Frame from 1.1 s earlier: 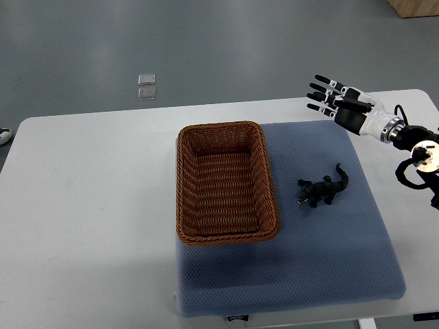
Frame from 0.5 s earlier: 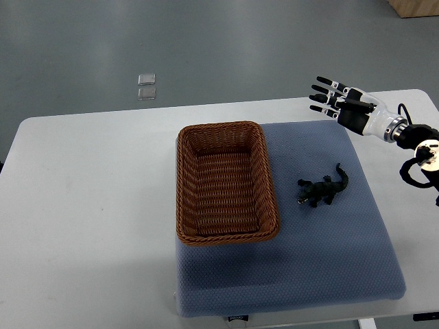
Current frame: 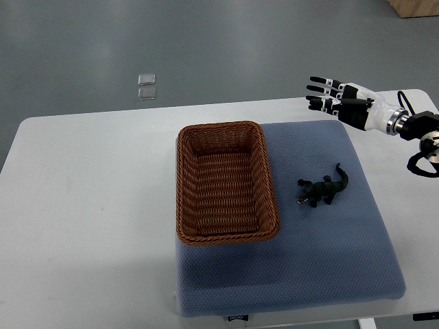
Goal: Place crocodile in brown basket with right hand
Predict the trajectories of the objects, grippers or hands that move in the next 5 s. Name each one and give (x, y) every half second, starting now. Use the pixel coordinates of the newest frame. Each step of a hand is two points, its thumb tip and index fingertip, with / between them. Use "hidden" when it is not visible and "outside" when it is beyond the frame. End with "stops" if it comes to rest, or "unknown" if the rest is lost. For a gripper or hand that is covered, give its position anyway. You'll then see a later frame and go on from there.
dark green toy crocodile: (324, 188) (324, 188) (324, 188) (324, 188) (324, 188) (324, 188) (322, 188) (318, 187) (313, 185) (311, 169) (304, 138)
white and black robot hand: (331, 107)/(311, 79) (315, 114)/(305, 77) (327, 144)/(299, 103) (341, 174)/(298, 142) (344, 187)/(298, 158) (342, 193)/(300, 163) (339, 196)/(302, 172) (334, 193)/(305, 179) (331, 191)/(306, 178) (328, 177)/(304, 163) (320, 147)/(297, 131)

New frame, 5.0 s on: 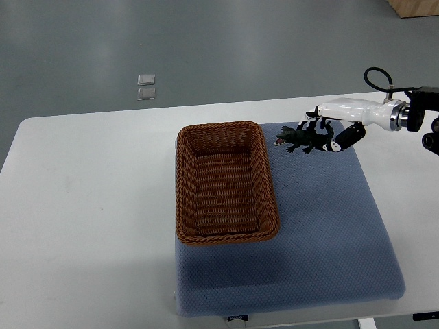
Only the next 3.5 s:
dark green toy crocodile: (304, 138) (254, 151) (217, 167) (225, 187) stops
white and black robot hand: (320, 147)/(298, 131) (272, 159)/(247, 141) (237, 171)/(207, 148) (246, 169)/(206, 129) (261, 117)/(241, 65) (324, 92)/(309, 61) (326, 99)/(312, 77) (325, 101)/(311, 78)

